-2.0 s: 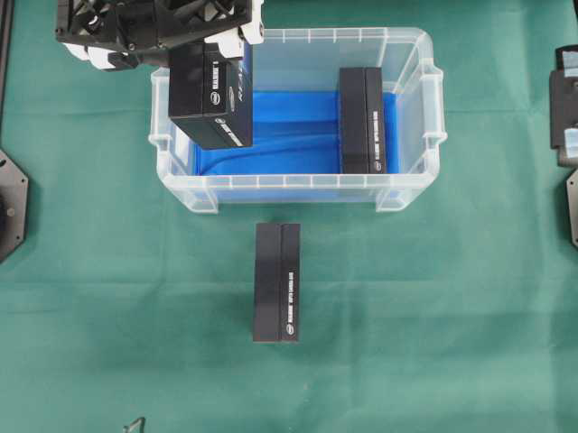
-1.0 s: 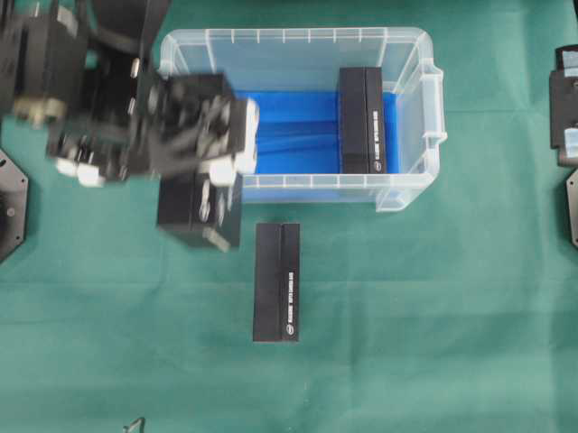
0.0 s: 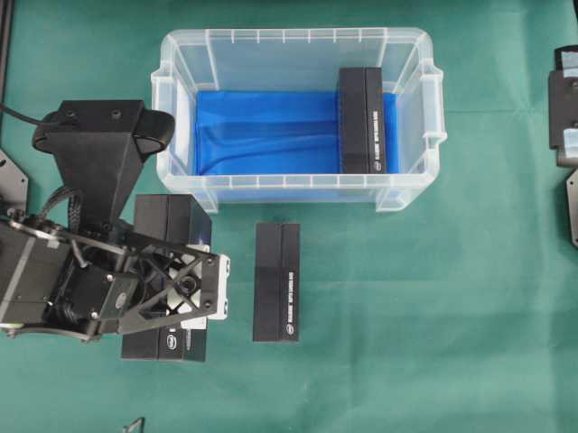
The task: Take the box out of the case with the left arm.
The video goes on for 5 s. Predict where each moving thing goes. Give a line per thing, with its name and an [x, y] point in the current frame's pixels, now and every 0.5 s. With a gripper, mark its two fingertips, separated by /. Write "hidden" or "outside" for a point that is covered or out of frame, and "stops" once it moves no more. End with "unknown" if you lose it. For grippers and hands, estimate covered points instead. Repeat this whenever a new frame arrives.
black RealSense box: [167, 277] [175, 269] [189, 270] [197, 274] [196, 277] [195, 280] stops
robot's left gripper: [127, 280]/[191, 283] [126, 278]/[187, 281] [159, 274]/[213, 274] [176, 287]/[224, 287] [166, 286]/[213, 287] [163, 288]/[220, 290] [152, 289]/[218, 291] [127, 275]/[201, 278] [101, 277]/[175, 283] [31, 259]/[103, 266] [16, 206]/[86, 212]

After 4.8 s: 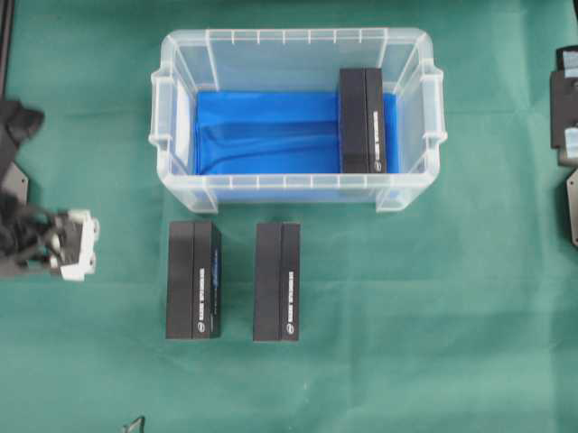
robot's left gripper: [20, 236]/[91, 242] [9, 150]/[78, 156] [4, 121]/[74, 126] [16, 133]/[84, 138] [120, 125]/[189, 125] [253, 107]/[325, 106] [332, 117]/[401, 119] [342, 112]/[412, 116] stops

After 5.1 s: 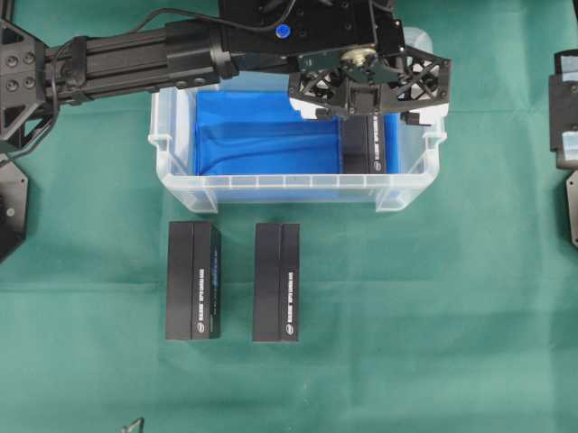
black RealSense box: [362, 122] [362, 122] [362, 122] [362, 122] [362, 122] [360, 122] [359, 123] [355, 122] [357, 116] [361, 108] [361, 103]
robot's left gripper: [344, 110]/[413, 115] [343, 111]/[413, 115] [337, 103]/[405, 109] [331, 110]/[397, 113] [333, 127]/[395, 130] [330, 135]/[390, 138] [342, 135]/[386, 137] [341, 136]/[385, 137] [335, 119]/[383, 119] [344, 97]/[400, 97] [338, 86]/[397, 86]

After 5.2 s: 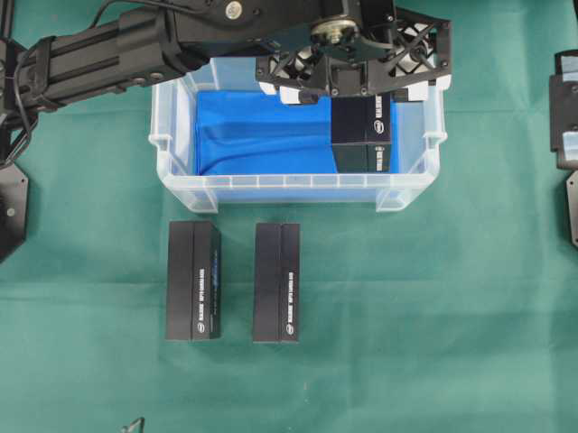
black RealSense box: [361, 101] [361, 101] [361, 101] [362, 106] [364, 145] [360, 221] [354, 258] [352, 263] [345, 272] [342, 273] [348, 270]
robot's left gripper: [336, 87]/[396, 86] [336, 86]/[395, 86] [336, 86]/[395, 86] [336, 86]/[395, 85] [341, 136]/[401, 138] [335, 229]/[398, 233] [329, 261]/[393, 265] [323, 264]/[383, 266] [318, 276]/[369, 274] [318, 278]/[364, 277] [329, 277]/[375, 275]

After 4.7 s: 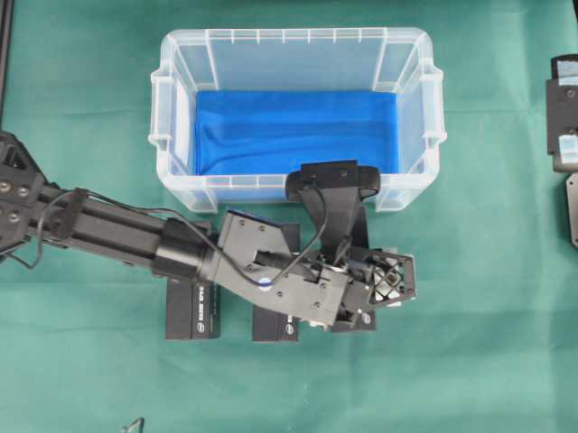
black RealSense box: [349, 269] [348, 271] [350, 280] [348, 283] stops
robot's left gripper: [329, 276]/[375, 274] [328, 276]/[373, 276] [330, 286]/[376, 286] [324, 286]/[383, 286] [305, 275]/[367, 273] [324, 267]/[392, 268] [319, 262]/[389, 264] [259, 259]/[329, 264] [131, 248]/[200, 249] [37, 238]/[103, 243] [24, 232]/[89, 236]

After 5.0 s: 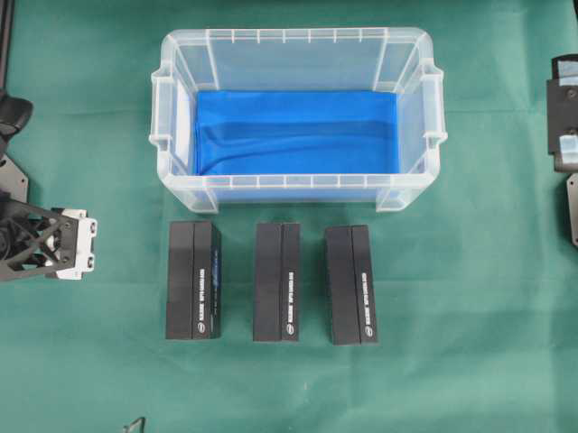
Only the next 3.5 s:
robot's left gripper: [25, 232]/[89, 236] [25, 189]/[88, 187] [9, 130]/[72, 128] [8, 102]/[71, 100] [6, 97]/[69, 96] [4, 92]/[67, 90] stops

